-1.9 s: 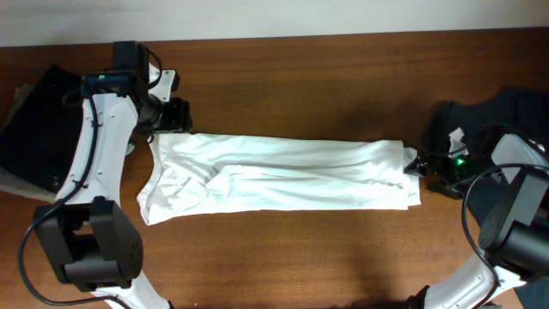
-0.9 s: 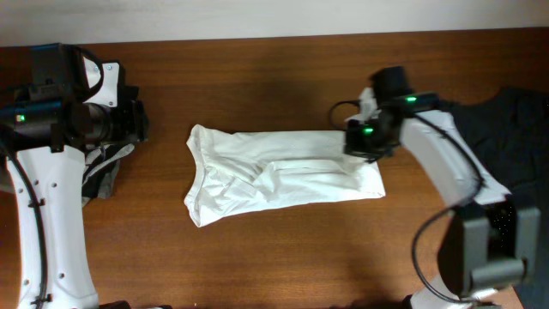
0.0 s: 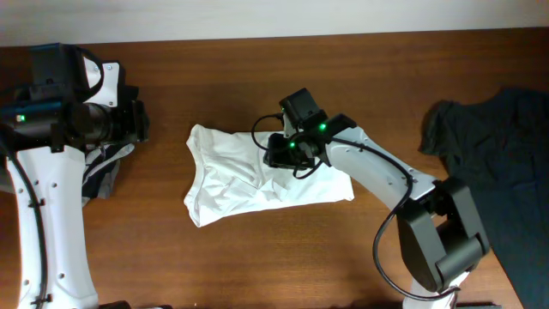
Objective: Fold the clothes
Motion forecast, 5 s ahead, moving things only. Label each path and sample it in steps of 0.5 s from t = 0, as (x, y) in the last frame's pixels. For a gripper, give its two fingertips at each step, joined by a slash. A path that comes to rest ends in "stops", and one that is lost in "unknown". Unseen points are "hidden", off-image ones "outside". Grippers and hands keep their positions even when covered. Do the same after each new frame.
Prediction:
white T-shirt: (262, 173) (262, 173) (251, 176) (251, 176) (251, 176) (251, 178) (249, 185) (242, 181) (242, 183) stops
robot's left gripper: (113, 125)/(146, 122) (112, 125)/(146, 122) (112, 125)/(146, 122) (109, 126)/(150, 122) (160, 176)/(195, 170) (192, 170)/(208, 166) (183, 184)/(183, 184) (241, 176)/(258, 181) (197, 161)/(197, 161) (238, 193)/(245, 195) (207, 227)/(208, 227)
robot's right gripper: (264, 159)/(279, 161) (288, 187)/(289, 187) (285, 155)/(285, 155) (243, 152)/(243, 152) (324, 199)/(324, 199) (323, 203)/(323, 203) (325, 206)/(325, 206) (343, 194)/(343, 194) (335, 192)/(336, 192) (323, 183)/(324, 183) (250, 210)/(250, 210)

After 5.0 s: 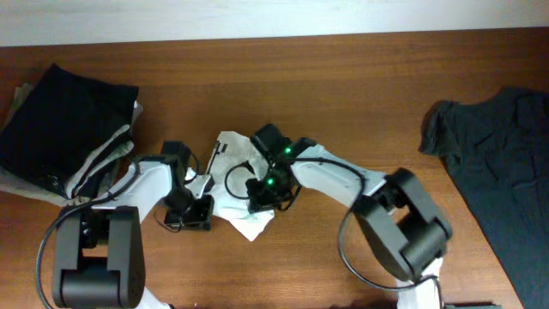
white T-shirt: (244, 185) (257, 189) (256, 192) (258, 199) (255, 199) (252, 196) (262, 199) (271, 202) (277, 204) (272, 204) (154, 104)
robot's left gripper: (207, 227)/(208, 227) (202, 171)/(211, 171) (227, 208)/(230, 208) (233, 156)/(239, 158) (235, 158)/(238, 158) (197, 166)/(225, 163) (243, 194)/(255, 195) (245, 195)/(262, 189) (253, 197)/(263, 191) (262, 195)/(264, 195) (152, 76)/(153, 75)
robot's right gripper: (250, 210)/(250, 210) (265, 177)/(267, 177) (278, 164)/(278, 164) (280, 166)/(281, 166) (292, 223)/(292, 223) (278, 172)/(280, 172) (282, 191)/(283, 192) (284, 195)/(285, 195) (285, 195)/(286, 195) (294, 201)/(294, 201) (318, 172)/(318, 172)

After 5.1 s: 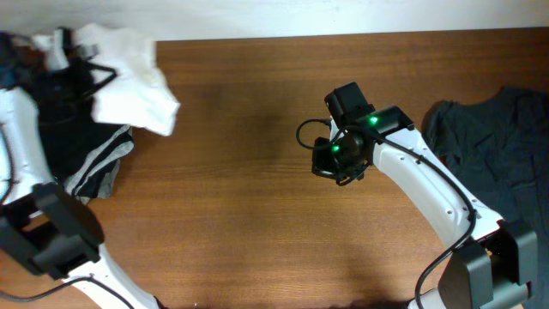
white T-shirt: (125, 79) (74, 118) (63, 126) stops
robot's left gripper: (112, 76)/(114, 75) outside/(21, 141) (132, 83)/(184, 106) (134, 104)/(189, 126) (135, 105)/(189, 126) (134, 105)/(189, 126) (134, 105)/(189, 126) (122, 84)/(182, 104) (133, 167)/(188, 178) (143, 191)/(191, 195) (145, 194)/(193, 198)
robot's right gripper: (318, 172)/(318, 172) (319, 175)/(320, 175) (351, 128)/(366, 126) (352, 142)/(403, 132) (424, 149)/(477, 159) (399, 185)/(442, 191) stops

